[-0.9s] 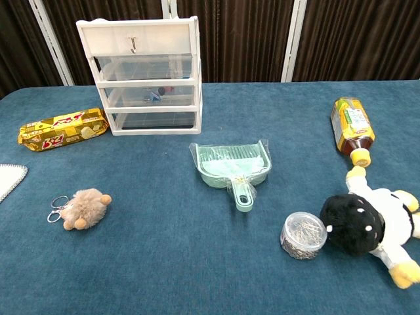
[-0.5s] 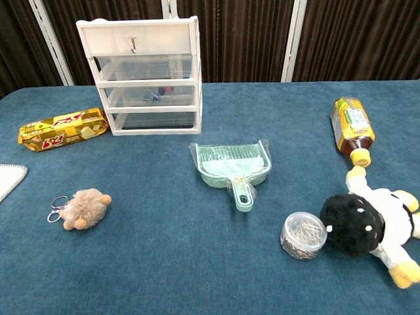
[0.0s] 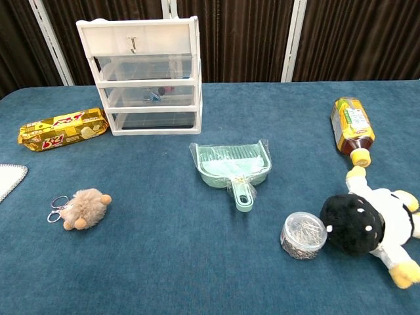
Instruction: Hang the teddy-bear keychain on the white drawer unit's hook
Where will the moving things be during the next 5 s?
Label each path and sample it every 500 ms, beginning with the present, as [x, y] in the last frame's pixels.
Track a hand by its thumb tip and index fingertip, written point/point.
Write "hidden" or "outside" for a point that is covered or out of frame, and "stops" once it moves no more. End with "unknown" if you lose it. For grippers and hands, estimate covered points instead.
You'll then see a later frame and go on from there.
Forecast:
fluffy teddy-bear keychain: [83, 209] [83, 209] [83, 209] [83, 209] [83, 209] [83, 209] [83, 209] [83, 209] [83, 209] [91, 188] [135, 137]
silver robot hand: outside outside [12, 176]/[28, 153] [36, 196]/[51, 173] [51, 205]/[66, 182] [55, 208]/[68, 186] [54, 207]/[66, 186] [59, 208]/[70, 193] [59, 209]/[67, 192] [83, 159]/[88, 142] [123, 109]/[131, 92]

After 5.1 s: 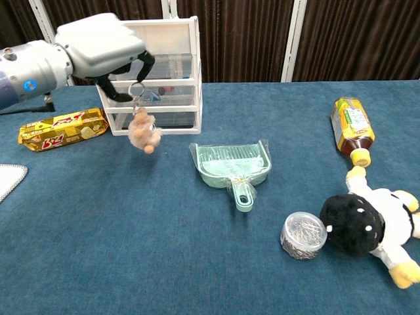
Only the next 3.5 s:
fluffy teddy-bear keychain: [144, 127] [156, 104] [159, 87] [145, 82] [143, 87] [138, 89] [140, 93] [141, 95]
silver robot hand: [131, 98]/[139, 81] [145, 74]/[154, 58] [146, 55]/[156, 39] [132, 52]/[142, 37] [131, 58]/[141, 43] [130, 59]/[140, 45] [131, 63]/[145, 48] [128, 55]/[162, 21]

